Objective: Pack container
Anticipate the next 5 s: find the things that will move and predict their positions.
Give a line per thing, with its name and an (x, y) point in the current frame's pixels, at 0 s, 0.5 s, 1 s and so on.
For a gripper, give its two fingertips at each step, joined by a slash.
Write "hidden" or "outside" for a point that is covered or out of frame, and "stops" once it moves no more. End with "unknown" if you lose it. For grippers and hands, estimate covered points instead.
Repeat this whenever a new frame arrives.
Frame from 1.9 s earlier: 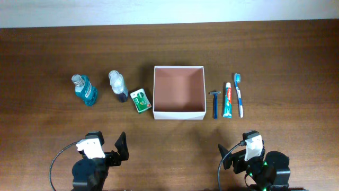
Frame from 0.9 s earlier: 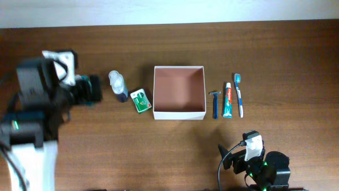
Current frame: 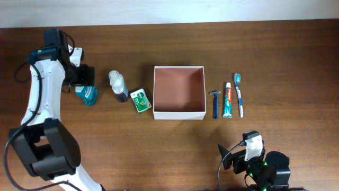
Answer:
teal mouthwash bottle: (85, 91) (85, 91) (82, 91) (121, 66) (162, 68) (190, 80) (193, 80) stops
clear bottle with dark liquid: (119, 86) (119, 86) (119, 86) (119, 86) (119, 86) (119, 86) (119, 86) (119, 86) (120, 87) (122, 88) (130, 84)
robot's left gripper: (69, 83)/(93, 82) (75, 85)/(88, 85) (74, 83)/(83, 82) (96, 45)/(107, 47) (175, 59)/(183, 64) (191, 71)/(198, 76) (168, 61)/(189, 74) (100, 43)/(129, 47) (112, 76)/(133, 76) (118, 83)/(130, 83) (118, 87)/(126, 87)

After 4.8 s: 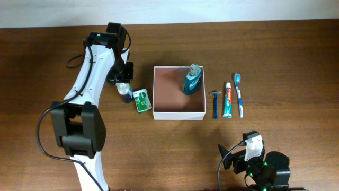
clear bottle with dark liquid: (123, 88) (140, 77) (159, 74) (173, 79) stops
green soap box: (142, 101) (142, 101) (142, 101) (142, 101) (142, 101) (142, 101) (142, 101) (141, 101) (138, 100) (138, 89) (148, 90)
robot's left gripper: (121, 83)/(127, 83) (114, 63)/(124, 63) (162, 63)/(172, 66) (171, 71)/(182, 75) (158, 68)/(174, 73) (117, 63)/(138, 65) (128, 93)/(145, 89) (132, 100)/(148, 96) (135, 107)/(144, 104) (134, 80)/(146, 78) (156, 81)/(168, 82)

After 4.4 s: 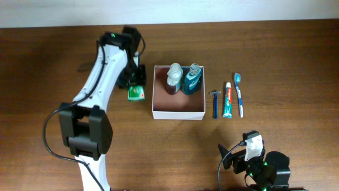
green soap box: (136, 89) (146, 90) (156, 91) (164, 91) stops
robot's left gripper: (132, 88)/(144, 87) (154, 79)/(166, 79) (152, 83)/(172, 84) (125, 63)/(148, 60) (81, 49)/(110, 41) stops
robot's right gripper: (219, 146)/(242, 137) (219, 146)/(242, 137) (219, 146)/(242, 137) (219, 146)/(242, 137) (219, 146)/(241, 136) (219, 135)/(237, 128) (228, 106)/(252, 105) (221, 90)/(242, 92) (210, 102)/(222, 103) (214, 107)/(217, 107) (221, 105)/(221, 105)

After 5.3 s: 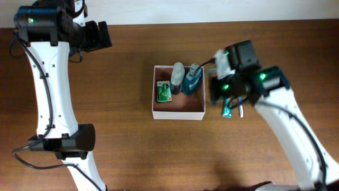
blue razor: (213, 86) (171, 108) stops
Colgate toothpaste tube: (228, 100) (228, 100) (228, 100) (229, 100) (231, 101) (223, 87) (191, 85) (180, 99) (180, 104) stops
blue and white toothbrush: (239, 95) (239, 95) (239, 95) (242, 95) (257, 97) (261, 95) hidden (264, 94) stops
robot's right gripper: (209, 89)/(209, 89) (177, 95)/(177, 95) (186, 91)/(197, 79) (225, 87)/(239, 90) (226, 102)/(235, 104) (230, 106)/(230, 107) (191, 88)/(191, 88) (179, 98)/(184, 86) (216, 66)/(233, 59) (250, 80)/(269, 85) (255, 94)/(265, 96)

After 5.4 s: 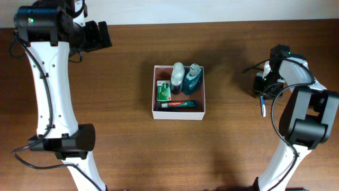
blue and white toothbrush: (262, 94) (248, 77) (214, 75) (175, 93) (171, 103) (168, 104) stops
robot's right gripper: (256, 97)/(262, 99) (253, 103)/(253, 103) (205, 78)/(205, 77) (180, 95)/(181, 93) (179, 100)/(194, 76) (189, 86)/(216, 65) (279, 61)/(324, 56) (245, 117)/(277, 112) (233, 133)/(259, 128) stops

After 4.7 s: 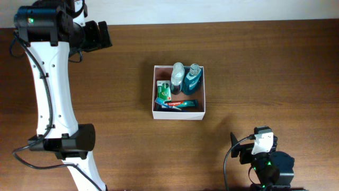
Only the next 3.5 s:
robot's left gripper: (80, 49)/(109, 41) (79, 48)/(109, 39) (36, 39)/(78, 32) (73, 113)/(105, 110) (89, 128)/(117, 127) stops

